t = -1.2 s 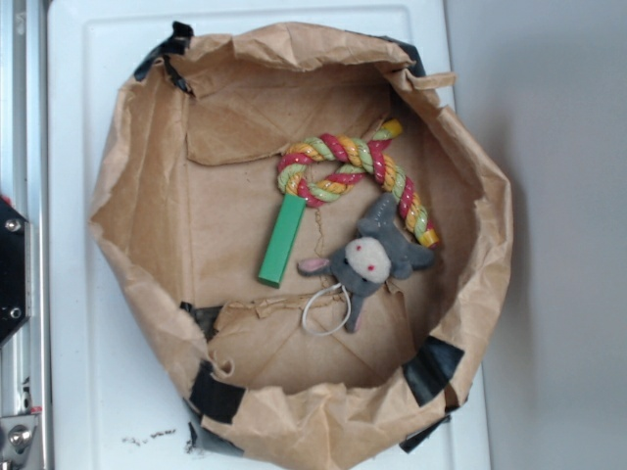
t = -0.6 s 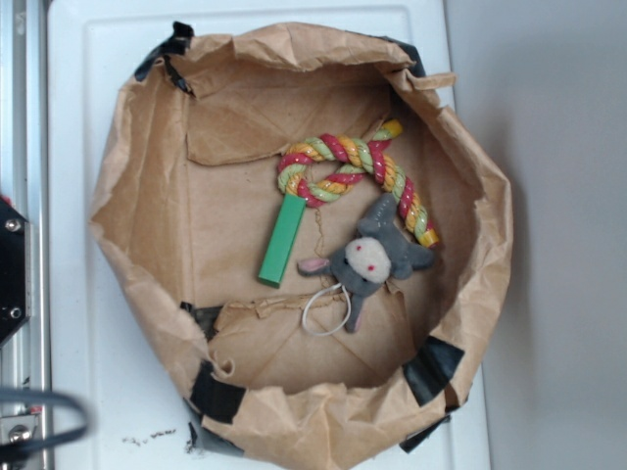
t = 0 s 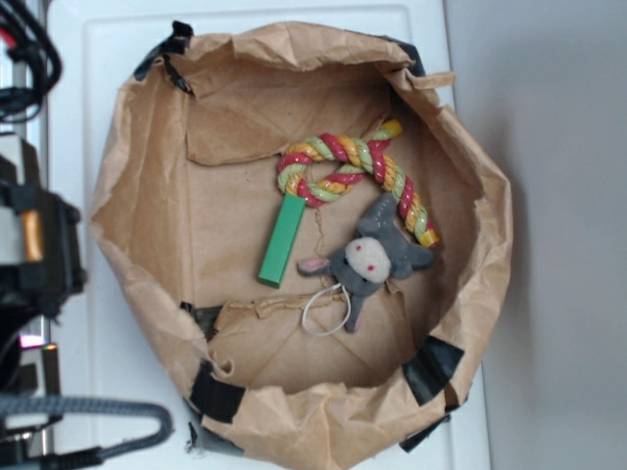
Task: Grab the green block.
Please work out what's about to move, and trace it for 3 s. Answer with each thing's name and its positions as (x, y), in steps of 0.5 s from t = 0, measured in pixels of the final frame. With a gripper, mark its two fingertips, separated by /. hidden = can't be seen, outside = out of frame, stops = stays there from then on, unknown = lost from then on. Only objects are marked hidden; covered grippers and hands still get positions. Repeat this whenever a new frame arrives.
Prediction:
robot's right gripper: (40, 251)/(41, 408) (161, 290)/(186, 429) (258, 294)/(313, 399) (261, 293)/(316, 396) (259, 257)/(305, 337) (271, 277)/(313, 345) (282, 290)/(311, 331)

